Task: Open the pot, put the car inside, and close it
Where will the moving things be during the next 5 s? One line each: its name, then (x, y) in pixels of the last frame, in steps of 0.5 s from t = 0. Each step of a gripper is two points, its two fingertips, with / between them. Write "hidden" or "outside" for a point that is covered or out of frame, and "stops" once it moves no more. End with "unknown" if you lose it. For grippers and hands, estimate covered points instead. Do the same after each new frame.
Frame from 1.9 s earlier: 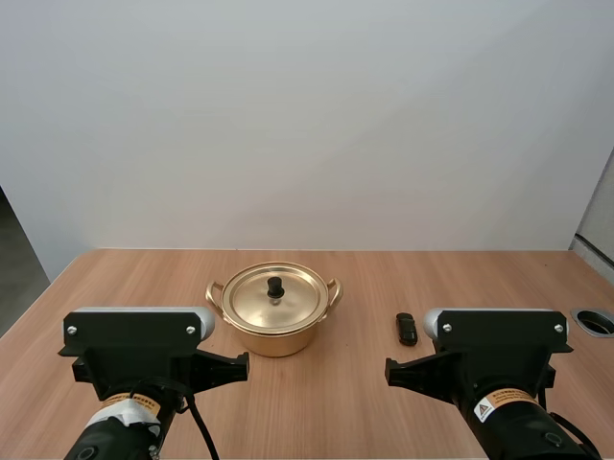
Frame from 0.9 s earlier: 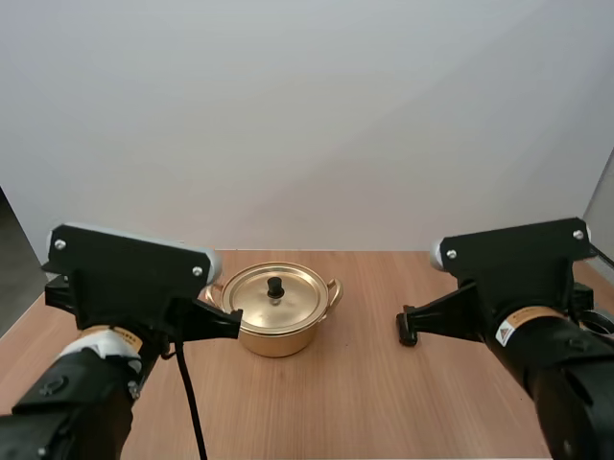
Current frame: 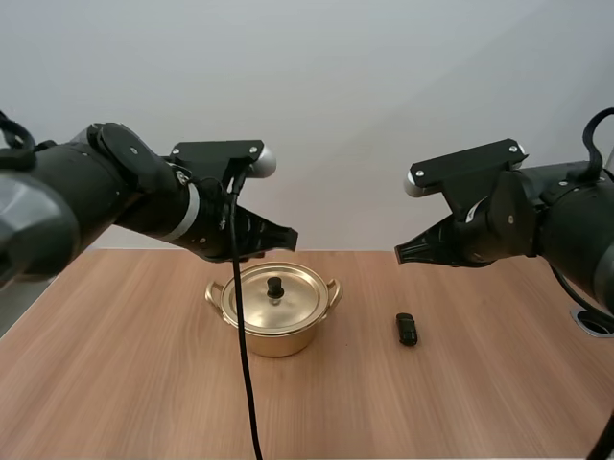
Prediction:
gold pot lid with black knob: (274, 298) (274, 298) (274, 298) (274, 298) (274, 298) (272, 297) (273, 284) (277, 228) (272, 127) (266, 59) (267, 56)
small black toy car: (407, 329) (407, 329) (407, 329) (407, 329) (407, 329) (407, 329) (407, 329) (406, 324) (392, 292) (335, 258) (289, 304)
robot's left gripper: (260, 246)/(261, 246) (264, 247)/(291, 260) (265, 264)/(290, 278) (263, 262)/(288, 277) (263, 264)/(287, 280) (270, 275)/(283, 283) (273, 270)/(285, 277) (275, 214)/(288, 222) (265, 99)/(282, 109) (254, 20)/(276, 30) (256, 24)/(278, 35)
robot's right gripper: (447, 244)/(450, 244) (416, 261)/(460, 249) (415, 271)/(458, 259) (401, 304)/(440, 294) (384, 317)/(420, 312) (385, 318)/(421, 313) (384, 331)/(419, 326) (389, 341)/(414, 337) (390, 289)/(409, 285) (313, 262)/(330, 254) (277, 324)/(292, 313)

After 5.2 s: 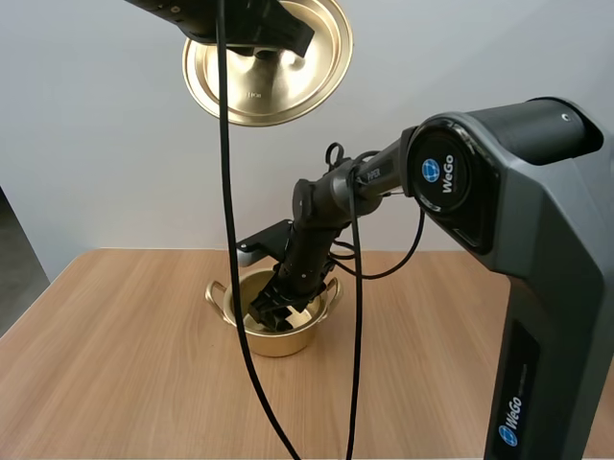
gold pot lid with black knob: (268, 55) (270, 63) (273, 198) (270, 276) (271, 291) (274, 298) stops
robot's left gripper: (256, 24)/(278, 35) (258, 35)/(280, 45) (268, 174)/(284, 182) (269, 257)/(283, 264) (270, 274)/(283, 280) (265, 271)/(289, 282) (271, 184)/(271, 185) (266, 118)/(266, 118) (240, 130)/(240, 130) (194, 202)/(194, 202) (183, 243)/(183, 243)
robot's right gripper: (270, 323)/(296, 306) (332, 258)/(337, 255) (433, 219)/(433, 219) (430, 212)/(430, 212) (429, 213)/(429, 213) (428, 214)/(428, 214) (421, 199)/(421, 199) (393, 130)/(393, 130) (390, 93)/(390, 93) (467, 151)/(467, 151) (466, 142)/(466, 142)

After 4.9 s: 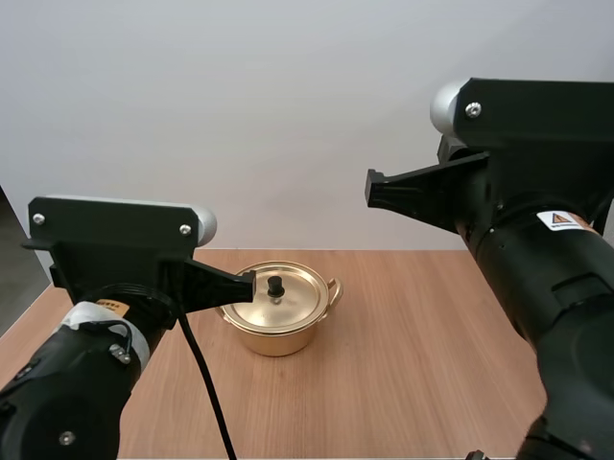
robot's left gripper: (189, 235)/(189, 235) (180, 254)/(181, 254) (184, 301)/(184, 301) (201, 314)/(201, 314) (180, 324)/(180, 324) (175, 322)/(175, 322) stops
robot's right gripper: (454, 147)/(454, 147) (474, 141)/(474, 141) (392, 148)/(392, 148) (339, 165)/(339, 165) (339, 165)/(339, 165) (335, 168)/(335, 168) (381, 211)/(381, 211) (431, 291)/(431, 291) (450, 333)/(450, 333) stops

